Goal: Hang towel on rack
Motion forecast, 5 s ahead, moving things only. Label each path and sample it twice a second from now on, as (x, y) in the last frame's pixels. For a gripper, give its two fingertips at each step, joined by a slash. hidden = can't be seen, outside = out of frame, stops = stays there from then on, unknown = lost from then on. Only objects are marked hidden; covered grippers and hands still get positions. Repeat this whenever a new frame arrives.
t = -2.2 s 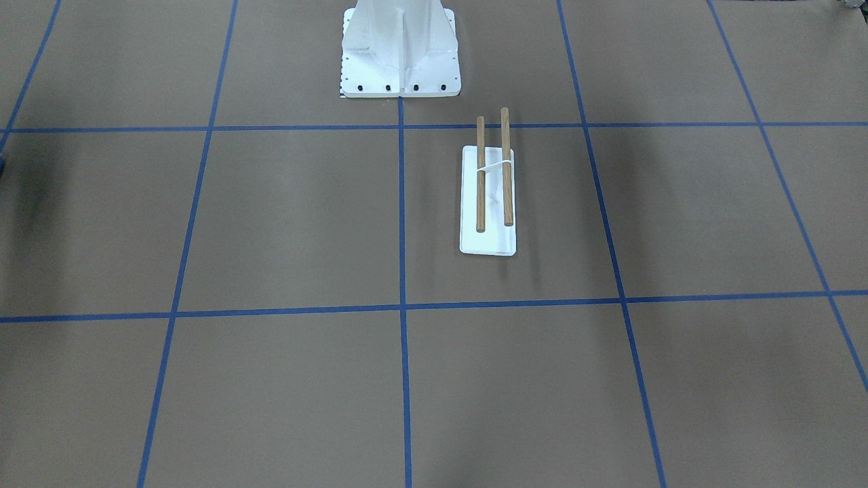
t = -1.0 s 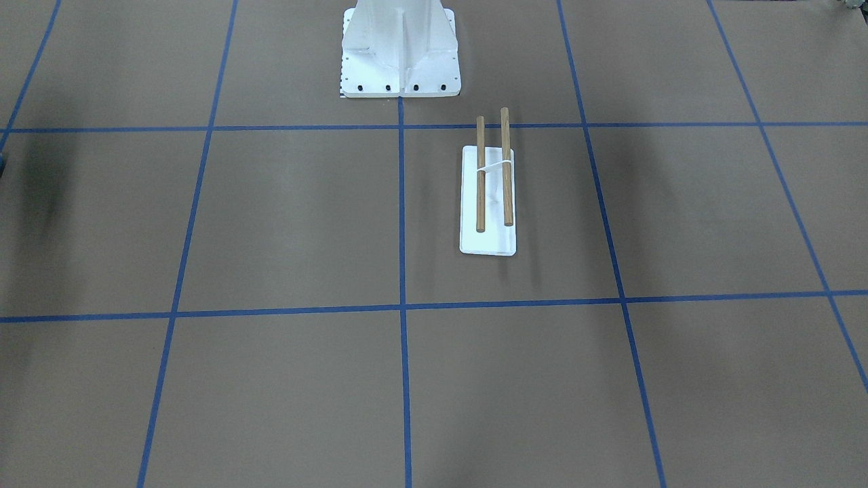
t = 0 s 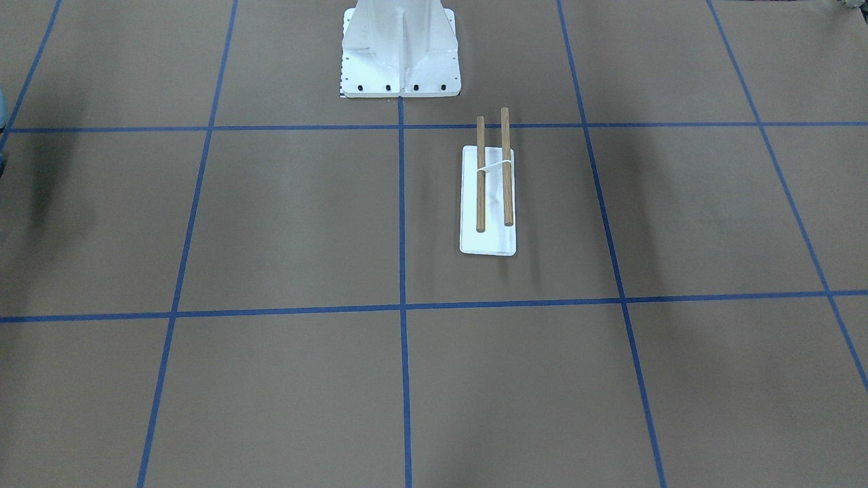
blue towel: (0, 164) (0, 164) (1, 169) (3, 185) (23, 204) (67, 228) (112, 252) (190, 255) (321, 224) (358, 205) (395, 187)
robot's left gripper: outside outside outside outside outside outside/(860, 227) (812, 276)/(760, 262) (650, 268)/(607, 263) (551, 239)/(511, 244) (489, 212)/(453, 229) (455, 197)/(420, 218)
robot's right gripper: outside outside outside outside outside outside (89, 263)/(86, 265) (212, 238)/(210, 239) (322, 204)/(320, 205) (386, 175)/(384, 176) (417, 157)/(415, 158)

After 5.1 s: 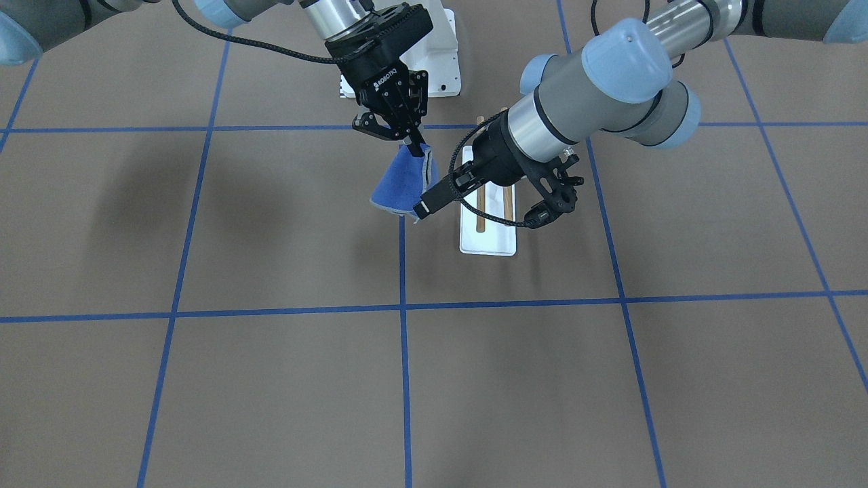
blue towel: (403, 183) (401, 184) (400, 185) (399, 186) (399, 186) (400, 186) (401, 184) (409, 193) (417, 202) (425, 211) (445, 183)
robot's left gripper: (449, 195)/(415, 214) (427, 187)/(400, 199) (423, 188)/(403, 196) (433, 187)/(403, 199) (430, 185)/(402, 197) (422, 189)/(407, 196) (415, 192)/(414, 193) (415, 193)/(414, 194) (418, 196)/(418, 197) (432, 184)/(430, 184) (446, 157)/(446, 158)
robot's right gripper: (419, 155)/(418, 156) (423, 153)/(422, 154) (421, 154)/(420, 155) (417, 156)/(415, 158) (418, 156)/(417, 157) (419, 155)/(418, 157) (419, 155)/(418, 156) (419, 151)/(418, 153) (416, 138)/(390, 159) (364, 169)/(313, 196) (265, 242)/(205, 262)

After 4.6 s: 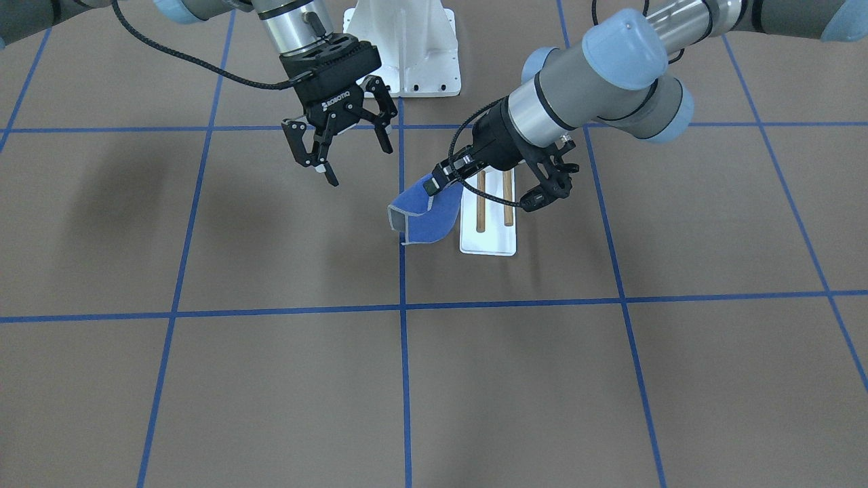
blue towel: (426, 211) (447, 180) (476, 179) (496, 185) (506, 193) (507, 199) (503, 203) stops
robot's left gripper: (433, 180)/(432, 181) (450, 157)/(449, 157) (497, 164)/(497, 165) (537, 192)/(537, 193) (557, 205)/(557, 207) (593, 217)/(579, 238) (669, 247)/(643, 263) (795, 260)/(746, 262) outside/(846, 226) outside outside
robot's right gripper: (355, 176)/(303, 201) (254, 251)/(193, 270) (153, 306)/(86, 322) (96, 318)/(26, 336) outside outside outside outside stops

